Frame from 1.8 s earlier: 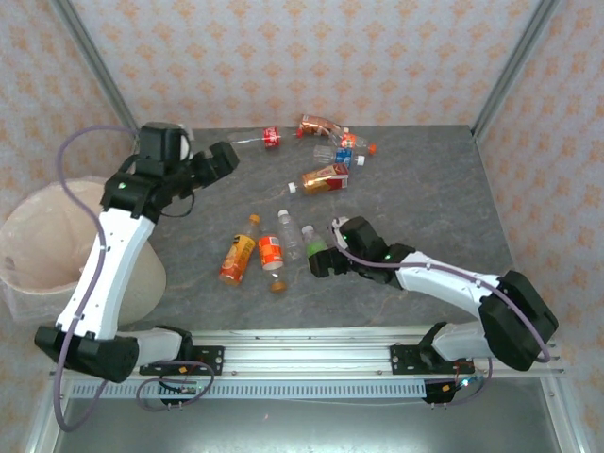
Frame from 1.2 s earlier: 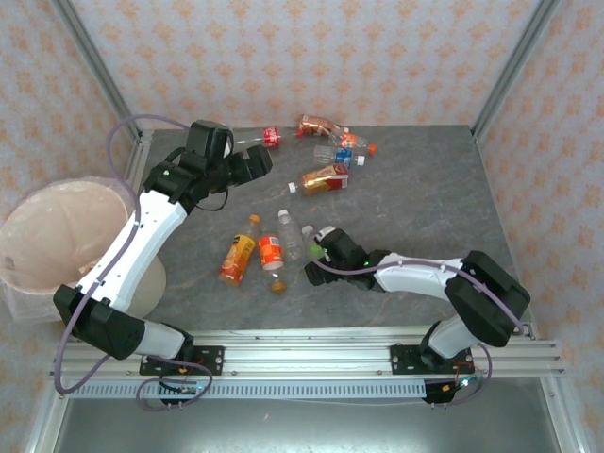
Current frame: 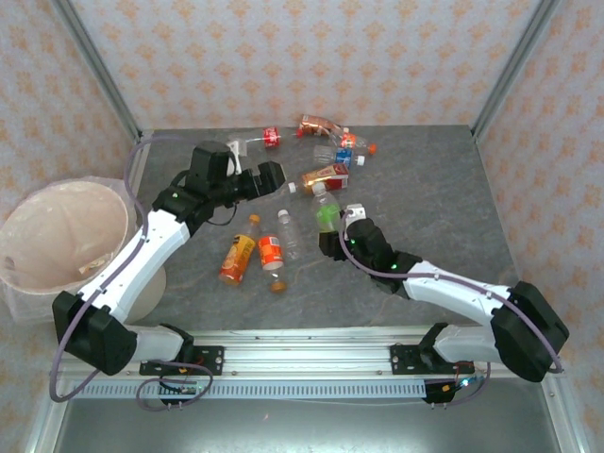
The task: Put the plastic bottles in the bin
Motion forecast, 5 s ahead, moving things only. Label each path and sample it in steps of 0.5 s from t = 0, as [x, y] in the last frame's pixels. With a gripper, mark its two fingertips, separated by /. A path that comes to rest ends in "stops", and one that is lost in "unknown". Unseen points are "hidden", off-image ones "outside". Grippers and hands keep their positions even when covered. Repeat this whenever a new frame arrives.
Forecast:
green-label bottle: [327, 214] [297, 193] [289, 192] [281, 189] [237, 175] [165, 179] hidden hidden [83, 250] hidden hidden
robot's left gripper: [253, 185]/[281, 174] [275, 188]/[303, 180] [285, 189]/[304, 184] [280, 182]/[296, 177] [227, 170]/[247, 163] [147, 168]/[172, 157] [46, 190]/[73, 170] [31, 232]/[53, 211] [55, 246]/[72, 225] [72, 249]/[93, 219] [106, 203]/[136, 174]
robot's right gripper: [324, 233]/[340, 230] [293, 214]/[307, 209] [286, 214]/[299, 207] [274, 212]/[300, 198] [289, 202]/[320, 190] [305, 195]/[339, 190] stops

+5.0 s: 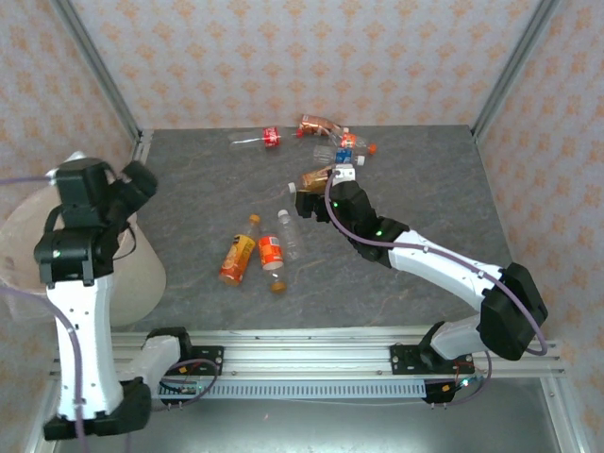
clear bottle with white cap: [291, 236] [291, 236] [292, 236] [293, 235] [298, 230] [311, 206] [315, 188] [312, 182] [302, 183] [289, 178] [244, 162]
robot's left gripper: [108, 202]/[139, 173] [199, 190]/[238, 181] [210, 202]/[246, 192] [212, 205]/[248, 196] [215, 205]/[251, 195] [237, 201]/[270, 190] [277, 195]/[306, 185] [300, 187]/[325, 176] [301, 185]/[318, 178] [290, 180]/[308, 174] [239, 161]/[261, 155]
robot's right gripper: [303, 192]/[338, 190] [298, 205]/[330, 200] [281, 252]/[310, 244] [279, 249]/[305, 246] [292, 244]/[310, 243] [309, 222]/[326, 223] [306, 209]/[322, 208] [299, 207]/[314, 205] [296, 207]/[313, 202] [289, 213]/[317, 200] [296, 210]/[327, 197]

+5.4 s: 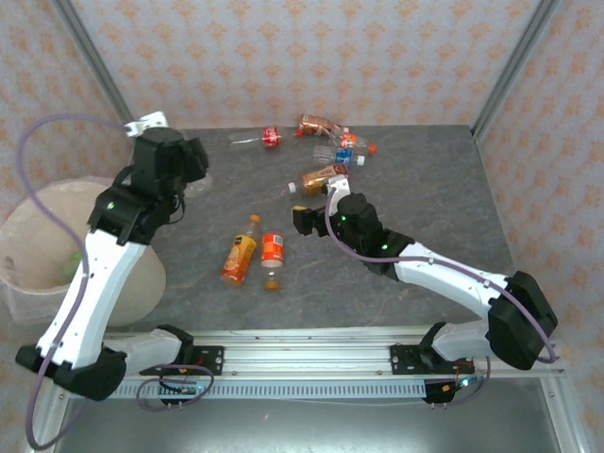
clear bottle with white cap: [184, 162] hidden hidden hidden hidden hidden hidden hidden [81, 245] stops
orange-and-white-label bottle with brown cap: [272, 258] [272, 258] [272, 258] [272, 258] [272, 258] [272, 258] [272, 258] [272, 258] [273, 258] [278, 258] [288, 258]
robot's left gripper: [167, 154]/[193, 146] [64, 192]/[83, 171] [44, 224]/[47, 198] [52, 243]/[44, 212] [53, 241]/[42, 202] [71, 211]/[69, 170] [165, 155]/[183, 131] [241, 198]/[276, 188] [261, 243]/[296, 241] [264, 254]/[293, 254] [278, 253]/[296, 254]
robot's right gripper: [298, 208]/[330, 197] [300, 207]/[332, 197] [302, 207]/[334, 198] [302, 207]/[335, 199] [302, 206]/[335, 200] [303, 205]/[335, 200] [305, 204]/[338, 200] [315, 203]/[349, 202] [330, 198]/[364, 202] [335, 200]/[369, 205] [338, 199]/[372, 205]

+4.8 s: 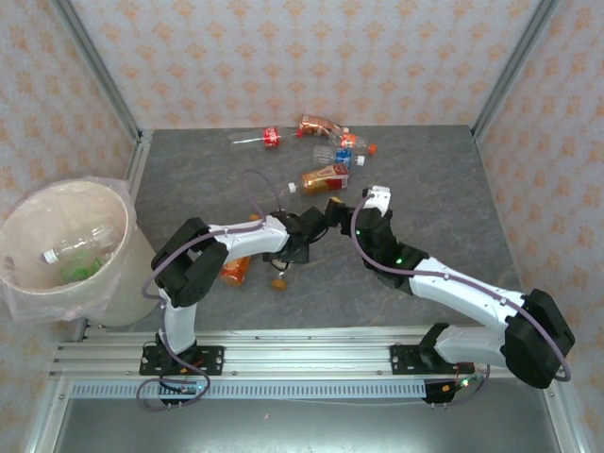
orange-and-white-label bottle with brown cap: [281, 258] [290, 246] [277, 218] [220, 202] [140, 197] [71, 199] [56, 230] [71, 276] hidden hidden [71, 277]
robot's left gripper: [273, 253]/[296, 254] [282, 247]/[301, 247] [271, 213]/[291, 211] [208, 167]/[232, 160] [106, 174]/[133, 160] [44, 192]/[69, 173] [31, 229]/[50, 209] [25, 257]/[54, 218] [62, 219]/[96, 184] [157, 195]/[197, 182] [229, 205]/[268, 205]

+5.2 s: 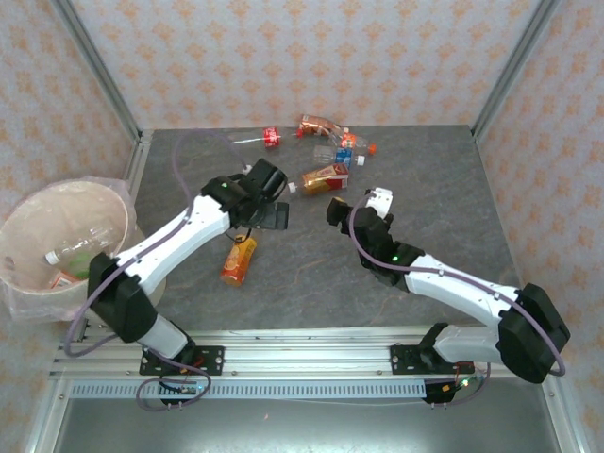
orange juice bottle with yellow-orange label: [241, 252] [241, 252] [241, 252] [242, 252] [243, 252] [233, 224] [206, 193] [121, 171] [64, 160] hidden hidden
robot's left gripper: [241, 214]/[278, 217] [251, 232]/[284, 240] [229, 240]/[262, 246] [232, 247]/[260, 252] [238, 249]/[257, 252] [234, 230]/[251, 231] [203, 190]/[222, 188] [115, 156]/[139, 148] [27, 183]/[50, 168] [23, 233]/[41, 216] [37, 251]/[58, 227]
robot's right gripper: [339, 200]/[372, 209] [344, 202]/[377, 211] [344, 204]/[378, 213] [345, 204]/[378, 213] [343, 207]/[377, 216] [340, 207]/[373, 216] [323, 203]/[355, 208] stops

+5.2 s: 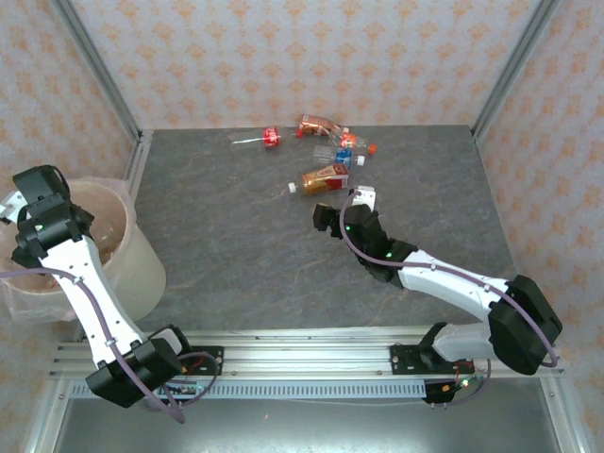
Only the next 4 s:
robot's left gripper: [33, 257]/[62, 224] [107, 208]/[132, 175] [232, 188]/[255, 173] [255, 198]/[283, 184] [251, 203]/[279, 189] [254, 208]/[282, 193] [254, 209]/[283, 195] stops
robot's right gripper: [322, 206]/[355, 209] [332, 199]/[365, 204] [355, 173]/[379, 193] [336, 165]/[352, 191] [332, 167]/[345, 191] [335, 169]/[347, 196] [338, 177]/[343, 206] [334, 174]/[331, 203] [337, 185]/[335, 204]

